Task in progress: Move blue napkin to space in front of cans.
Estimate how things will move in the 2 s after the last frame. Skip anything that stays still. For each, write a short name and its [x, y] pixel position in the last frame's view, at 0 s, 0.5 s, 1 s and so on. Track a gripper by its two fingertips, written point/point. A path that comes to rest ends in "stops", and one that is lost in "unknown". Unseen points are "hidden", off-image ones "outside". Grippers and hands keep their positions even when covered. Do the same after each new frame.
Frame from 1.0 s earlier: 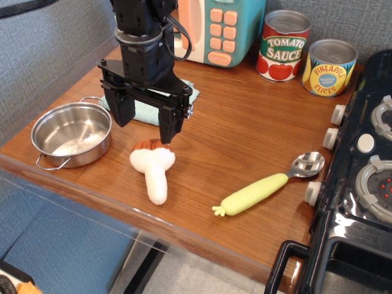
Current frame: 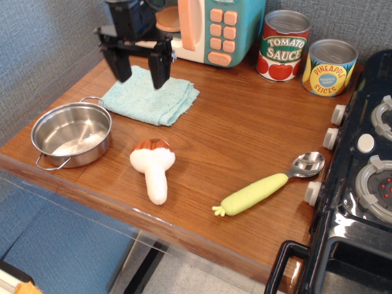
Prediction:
light blue napkin: [149, 96] [149, 96] [166, 99] [209, 106] [252, 113]
black robot gripper: [123, 81]/[158, 88] [121, 87]/[153, 96] [136, 93]/[168, 105] [177, 100]/[211, 112] [218, 107]/[255, 119]

